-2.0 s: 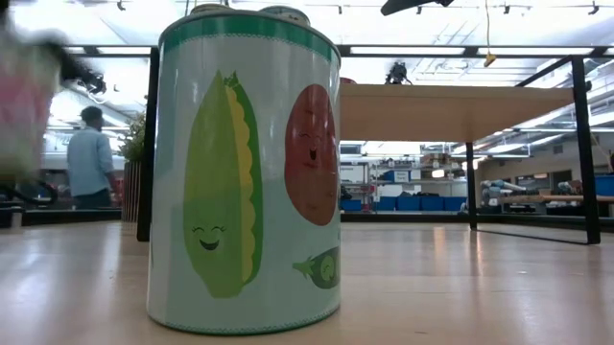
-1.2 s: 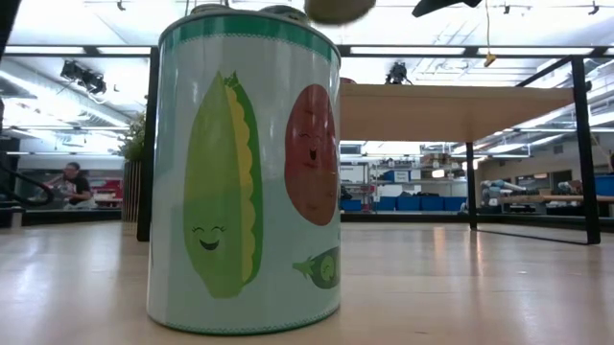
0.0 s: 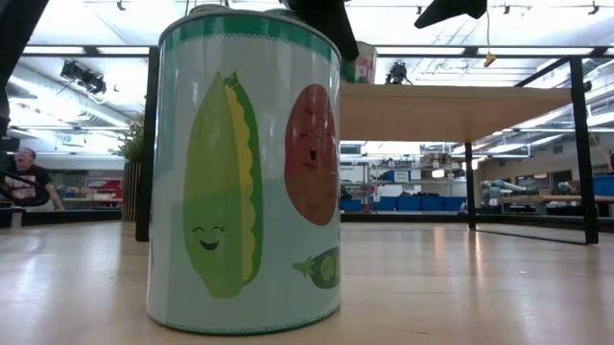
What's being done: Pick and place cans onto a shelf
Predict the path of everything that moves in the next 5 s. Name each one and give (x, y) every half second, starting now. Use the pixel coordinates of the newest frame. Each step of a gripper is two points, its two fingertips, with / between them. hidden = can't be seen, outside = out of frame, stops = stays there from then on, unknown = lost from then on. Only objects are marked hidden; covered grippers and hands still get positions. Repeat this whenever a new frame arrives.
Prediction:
robot's left gripper: (352, 77)/(356, 53) (359, 67)/(366, 42) (368, 37)/(377, 7) outside outside outside (230, 15)/(235, 1) (220, 37)/(226, 25) (219, 40)/(226, 27) (219, 40)/(226, 27) (215, 34)/(223, 19)
robot's right gripper: outside/(416, 27) outside/(414, 26) outside/(414, 25) outside/(424, 20) (401, 29)/(411, 54) (362, 84)/(377, 101) (330, 117)/(349, 129) (330, 173)/(351, 180) (324, 194)/(348, 199) (334, 207)/(353, 210) (337, 165)/(348, 170)

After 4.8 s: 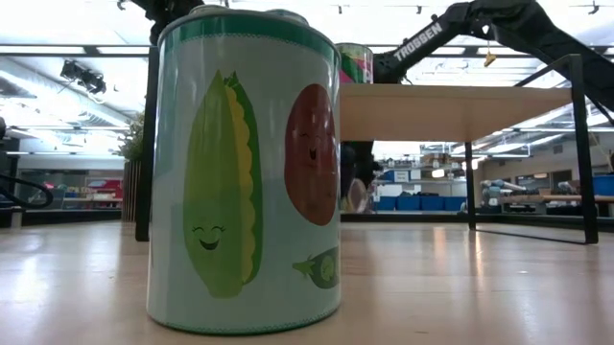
pale yellow peaches can: (351, 197) hidden hidden hidden hidden (320, 54) (321, 50) (323, 42) (323, 35) (319, 33) (320, 24)
robot's left gripper: (217, 38)/(225, 24) (224, 38)/(233, 20) (253, 44)/(262, 31) (270, 56)/(278, 45) (277, 48)/(284, 34) (296, 42)/(302, 24) (293, 49)/(298, 32) (287, 51)/(292, 36) (280, 27)/(281, 9) (279, 38)/(282, 21) (275, 43)/(277, 26)
robot's right gripper: (337, 195)/(352, 198) (320, 118)/(329, 126) (305, 82)/(312, 92) (310, 70)/(319, 81) (347, 57)/(346, 66) (336, 58)/(331, 59) (335, 48)/(331, 50) (330, 30)/(329, 41) (321, 25)/(324, 45) (316, 17)/(319, 41) (309, 5)/(313, 33)

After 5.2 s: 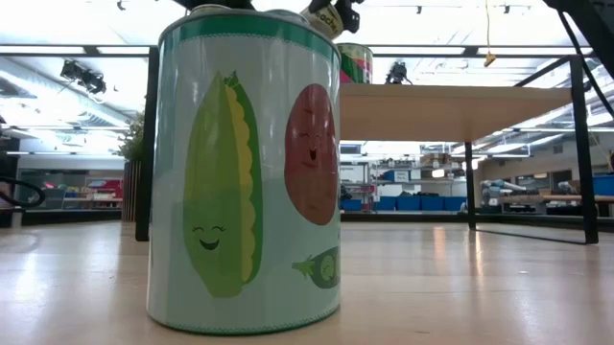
pale yellow peaches can: (321, 22) (324, 50) (323, 52) hidden hidden hidden hidden (350, 56) (353, 56) (373, 56) (419, 58)
red and cream can: hidden hidden hidden hidden hidden (367, 86) (373, 85) (381, 82) stops
robot's left gripper: (271, 41)/(273, 25) (256, 30)/(259, 15) (256, 30)/(259, 15) (255, 31)/(259, 15) (257, 28)/(259, 10) (257, 28)/(258, 10) (263, 58)/(267, 43) (262, 60)/(265, 45) (259, 62)/(262, 46) (252, 61)/(254, 46) (251, 61)/(254, 47)
robot's right gripper: (311, 8)/(315, 35) (316, 46)/(324, 66) (309, 38)/(323, 64) (304, 50)/(318, 77) (304, 45)/(317, 75) (306, 55)/(318, 84) (320, 63)/(333, 90) (338, 56)/(350, 85) (341, 55)/(352, 83) (354, 31)/(361, 60) (419, 43)/(428, 70)

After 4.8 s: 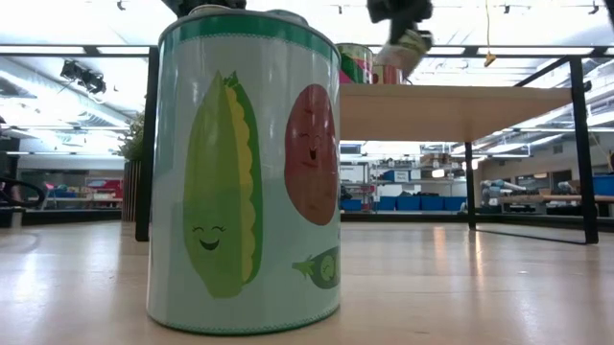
pale yellow peaches can: (401, 57) (447, 61) (444, 66) (440, 66) (444, 68) (447, 70) (447, 70) (447, 70) (429, 72) (401, 75) (386, 76)
robot's right gripper: (390, 42)/(398, 67) (439, 45)/(451, 76) (441, 61)/(451, 91) (430, 54)/(438, 81) (433, 51)/(438, 80) (416, 54)/(424, 82) (413, 21)/(419, 49) (484, 34)/(478, 59) (459, 80)/(463, 98) (412, 86)/(418, 104) (423, 89)/(434, 99)

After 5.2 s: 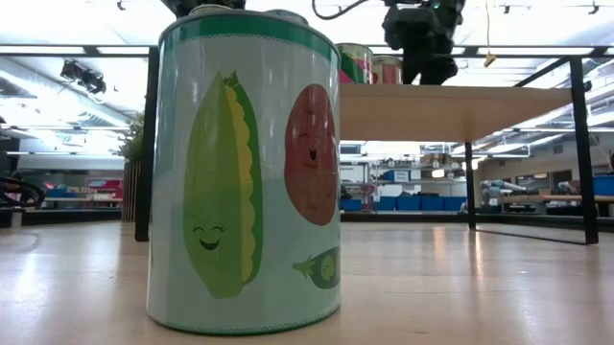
red and cream can: (383, 80) (383, 80) (383, 80) (383, 80) (383, 80) (383, 80) (383, 80) (383, 80) (383, 80) (377, 81) (368, 82)
robot's right gripper: (403, 88)/(417, 103) (363, 90)/(377, 110) (344, 78)/(356, 97) (315, 73)/(322, 98) (340, 64)/(345, 82) (333, 72)/(337, 92) (319, 74)/(325, 93) (324, 62)/(326, 86) (339, 68)/(343, 90) (414, 76)/(408, 99) (355, 84)/(358, 101)

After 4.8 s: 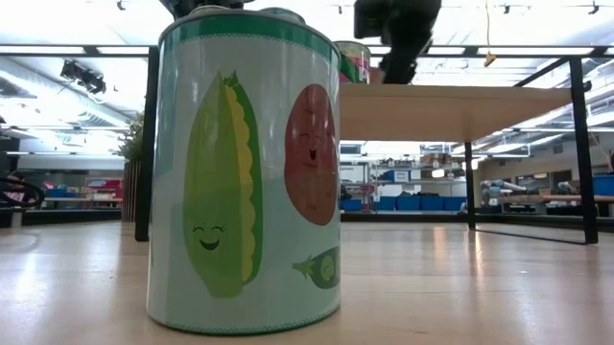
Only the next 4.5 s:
green and pink can: (346, 67) (346, 67) (338, 66) (334, 64) (334, 64) (334, 64) (334, 64) (334, 64) hidden hidden
robot's left gripper: (244, 65)/(246, 51) (241, 67)/(243, 52) (241, 67)/(243, 52) (237, 46)/(237, 30) outside outside outside (109, 6)/outside stops
robot's right gripper: (388, 88)/(384, 106) (395, 87)/(393, 106) (371, 67)/(369, 89) (379, 76)/(382, 95) outside/(388, 33) outside outside outside/(223, 63) (240, 31)/(244, 107) (235, 110)/(252, 154)

